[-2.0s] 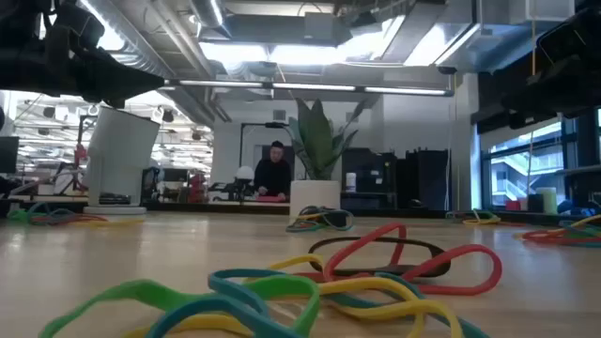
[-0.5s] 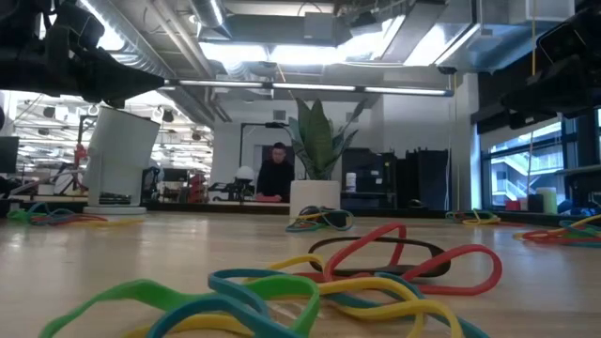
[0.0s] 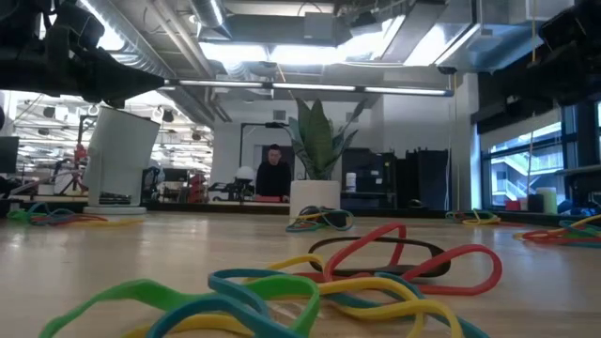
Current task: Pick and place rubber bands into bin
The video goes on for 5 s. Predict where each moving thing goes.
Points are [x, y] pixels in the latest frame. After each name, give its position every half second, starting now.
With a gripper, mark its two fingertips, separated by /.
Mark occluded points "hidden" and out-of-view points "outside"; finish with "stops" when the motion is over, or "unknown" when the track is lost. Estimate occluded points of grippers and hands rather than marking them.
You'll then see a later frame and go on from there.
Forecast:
blue rubber band: [329, 219] [329, 219] [329, 219] [329, 219] [329, 219] [329, 219] [329, 219] [332, 200] [339, 153] [345, 115] [331, 105]
robot's right gripper: [499, 83]/[498, 83] [491, 37]/[491, 37] [415, 49]/[415, 49] [338, 100]/[339, 102] [335, 158]/[347, 161] [336, 200]/[361, 202] [342, 214]/[364, 214] [356, 228]/[357, 228] [354, 130]/[354, 130] [350, 96]/[350, 96] [330, 74]/[331, 74]

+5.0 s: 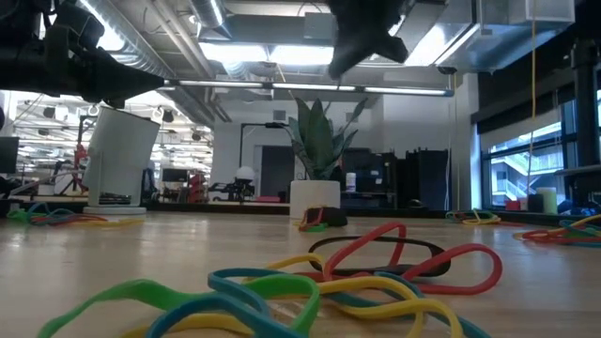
robot's right gripper: [330, 74]/[331, 74] outside outside outside outside outside outside [160, 17]/[165, 29] [258, 99]/[258, 99] [367, 111]/[367, 111] [422, 101]/[422, 101]

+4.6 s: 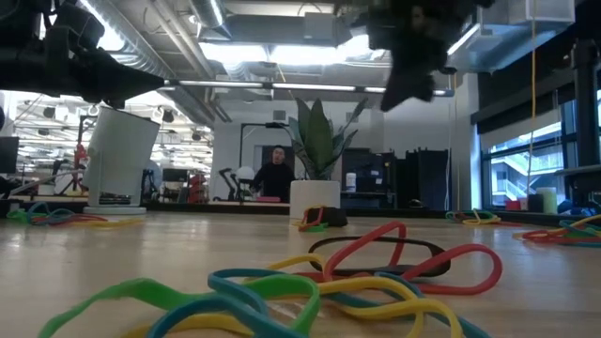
yellow rubber band: [111, 223] [111, 223] [111, 223] [111, 223] [111, 223] [111, 223] [111, 223] [111, 223] [111, 223] [111, 223] [119, 212]
robot's left gripper: [164, 83]/[164, 83] [164, 82]/[164, 82] [165, 83]/[165, 83] [174, 60]/[174, 60] [238, 64]/[238, 64] [251, 107]/[251, 107] [240, 105]/[240, 105] [174, 156]/[176, 156] [146, 195]/[155, 199] [128, 226]/[133, 231] [144, 214]/[144, 214]
robot's right gripper: [385, 110]/[385, 111] [426, 102]/[426, 102] [440, 111]/[440, 111] [476, 117]/[476, 117] [466, 113]/[466, 114] [462, 112]/[462, 112] [456, 106]/[456, 106] [452, 101]/[452, 102] stops

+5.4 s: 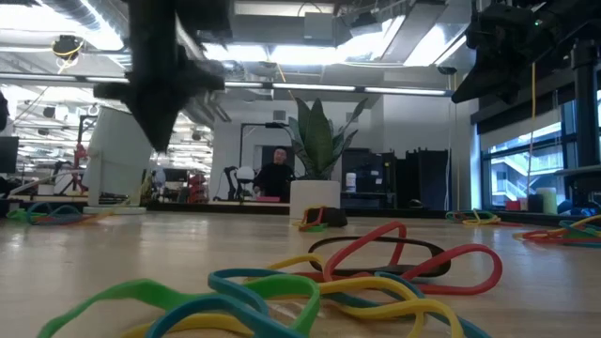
yellow rubber band: [136, 192] [168, 126] [116, 79] hidden hidden hidden hidden hidden hidden hidden hidden
robot's left gripper: [161, 149]/[161, 149] [161, 93]/[161, 93] [122, 1]/[122, 0] outside outside outside outside [7, 22]/[6, 21] [243, 23]/[243, 22] [279, 56]/[279, 56] [258, 96]/[258, 96]
robot's right gripper: [452, 102]/[452, 102] [454, 100]/[454, 100] [451, 118]/[451, 119] [425, 117]/[425, 117] [420, 111]/[421, 112] [420, 111]/[421, 112] [416, 106]/[416, 107] [417, 107]/[417, 107] [423, 108]/[423, 109] [422, 105]/[422, 106] [418, 101]/[418, 101]

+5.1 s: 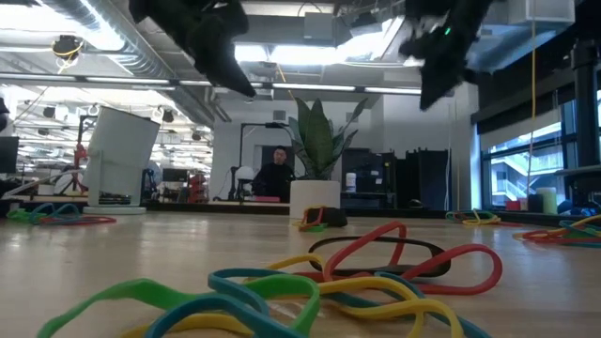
green rubber band: [467, 216] [467, 216] [467, 216] [465, 206] [464, 187] [471, 151] [487, 179] [482, 192] [483, 208] [476, 220] [476, 220]
blue rubber band: [470, 215] [470, 215] [470, 215] [467, 206] [466, 189] [472, 153] [488, 182] [483, 193] [484, 207] [479, 217] [479, 217]
robot's left gripper: [253, 93]/[253, 93] [233, 100]/[233, 100] [222, 109]/[222, 109] [223, 109]/[223, 109] [234, 100]/[234, 100] [256, 74]/[256, 74] [258, 61]/[258, 61] [257, 52]/[257, 52] [256, 64]/[256, 64] [254, 70]/[254, 70] [254, 72]/[254, 71]
robot's right gripper: [422, 115]/[422, 115] [442, 176]/[449, 175] [453, 207]/[464, 205] [456, 225]/[463, 225] [451, 179]/[452, 179] [465, 145]/[466, 145] [469, 167]/[469, 167] [468, 187]/[468, 187] [455, 191]/[456, 191] [455, 184]/[456, 184] [471, 202]/[471, 202]

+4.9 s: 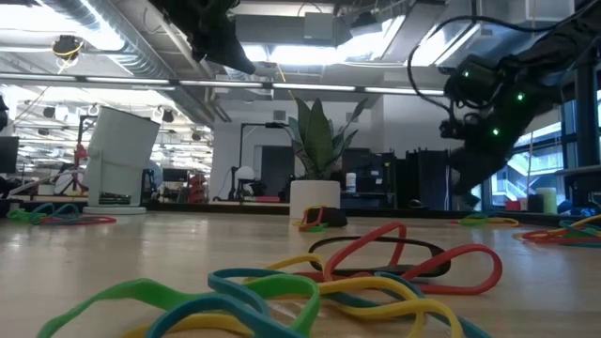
robot's left gripper: [254, 71]/[254, 71] [254, 72]/[254, 71] [282, 25]/[283, 23] [317, 38]/[324, 25] [334, 11]/outside outside outside outside outside outside outside
robot's right gripper: [458, 198]/[458, 198] [469, 187]/[470, 186] [427, 97]/[427, 97] [418, 37]/[417, 38] outside outside outside outside outside outside/[355, 0] [379, 18]/[380, 25]

